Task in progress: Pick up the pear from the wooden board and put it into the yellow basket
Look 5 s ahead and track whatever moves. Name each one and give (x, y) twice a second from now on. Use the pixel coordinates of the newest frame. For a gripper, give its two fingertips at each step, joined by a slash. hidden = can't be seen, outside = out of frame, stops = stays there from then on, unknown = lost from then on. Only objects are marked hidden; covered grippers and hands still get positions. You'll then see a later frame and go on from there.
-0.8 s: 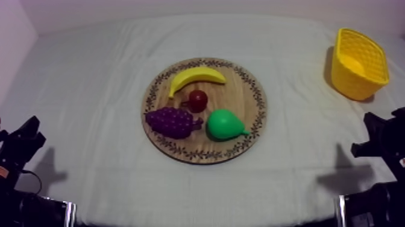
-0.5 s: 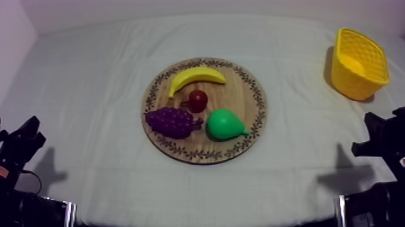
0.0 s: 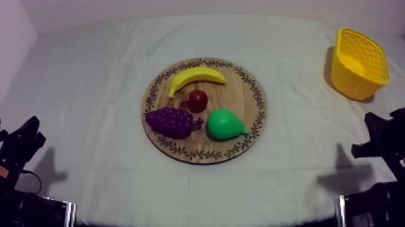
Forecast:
green toy pear: (225, 125) (225, 125) (225, 125) (225, 125) (225, 125) (225, 125) (225, 125) (225, 126) (225, 126) (256, 69) (293, 22)
right gripper: (366, 117)/(369, 113) (354, 88)/(356, 83) (343, 58)/(344, 52) (331, 29)/(331, 22) (297, 61)/(299, 50) (263, 93)/(267, 78) (232, 126)/(238, 106) (230, 132)/(233, 111) (228, 139)/(227, 117) (256, 81)/(260, 63) (291, 32)/(297, 18)

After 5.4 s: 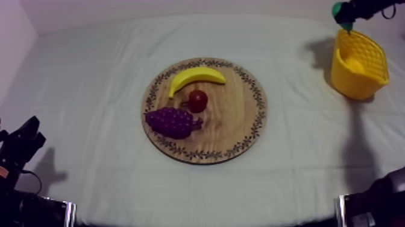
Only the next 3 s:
green toy pear: (343, 15) (353, 38) (357, 61) stops
right gripper: (337, 20)/(344, 8) (348, 25)/(355, 13) (354, 25)/(362, 13) (364, 57)/(365, 52) (363, 104)/(366, 99) (362, 120)/(365, 116) (365, 117)/(368, 113)

